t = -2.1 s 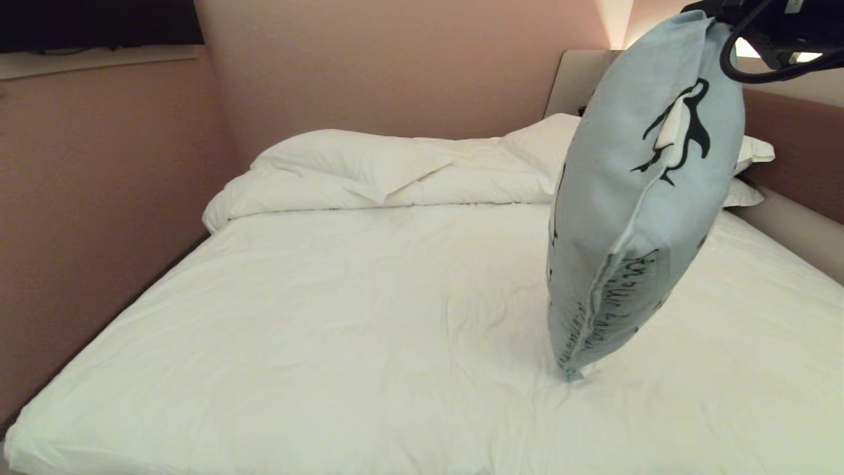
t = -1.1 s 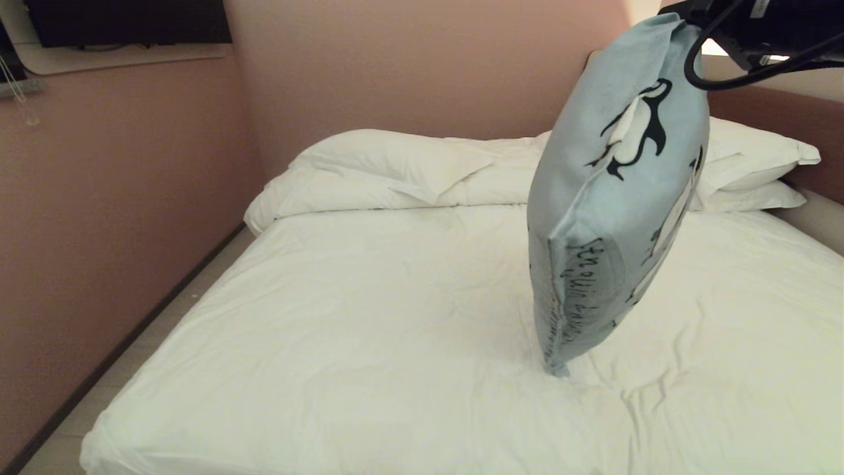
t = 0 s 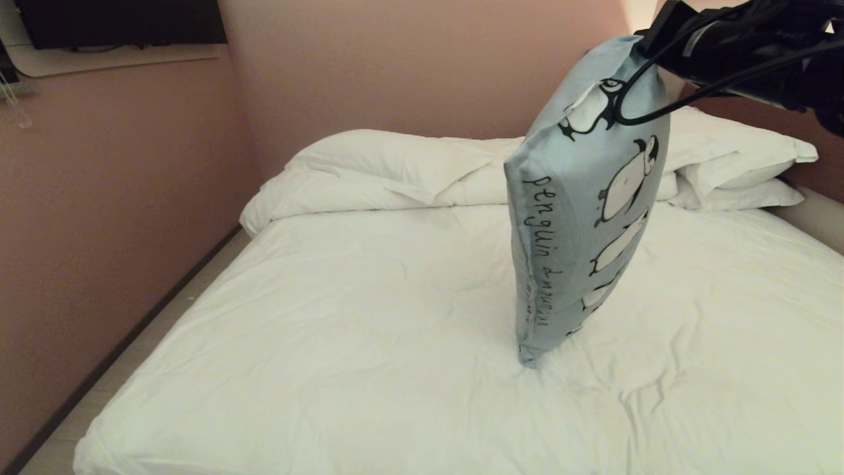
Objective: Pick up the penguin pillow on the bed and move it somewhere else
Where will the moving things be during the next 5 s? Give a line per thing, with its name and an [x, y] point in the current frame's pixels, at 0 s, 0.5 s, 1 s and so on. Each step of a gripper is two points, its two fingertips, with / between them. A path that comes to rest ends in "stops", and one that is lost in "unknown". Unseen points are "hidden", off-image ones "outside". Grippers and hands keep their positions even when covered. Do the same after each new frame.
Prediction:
blue penguin pillow: [584, 193] [591, 173] [584, 188] [584, 194] [594, 179] [601, 163] [590, 179] [554, 225] [522, 253] [510, 267] [508, 269]
robot's right gripper: [628, 30]/[629, 30] [640, 9]/[640, 9] [622, 42]/[622, 42] [630, 49]/[630, 49] [644, 27]/[644, 28] outside [643, 15]/[643, 15] [576, 123]/[576, 123] [526, 190]/[526, 190] [510, 207]/[510, 207] [510, 209]/[513, 209]

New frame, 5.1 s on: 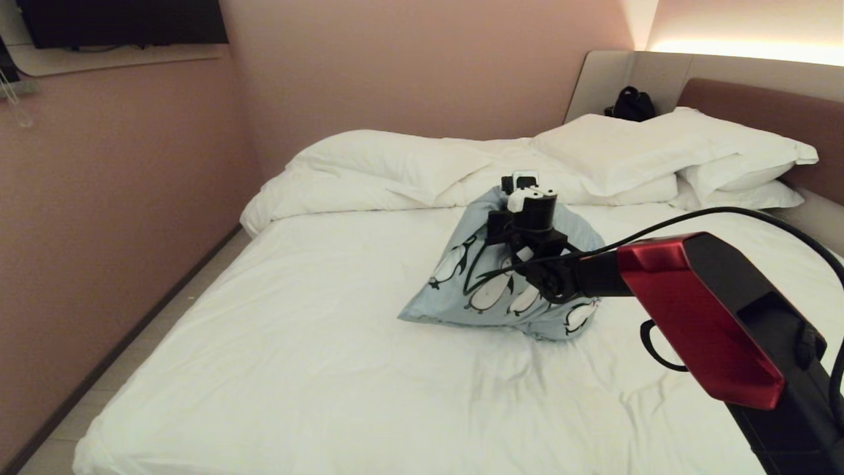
blue penguin pillow: [508, 269] [508, 261] [502, 258] [460, 270] [451, 269] [455, 278] stops
robot's right gripper: [506, 208]/[518, 208] [484, 180]/[522, 180] [473, 166]/[525, 164] [464, 139]/[527, 137] [485, 112]/[546, 113] [592, 65]/[595, 65] [775, 33]/[776, 33] outside stops

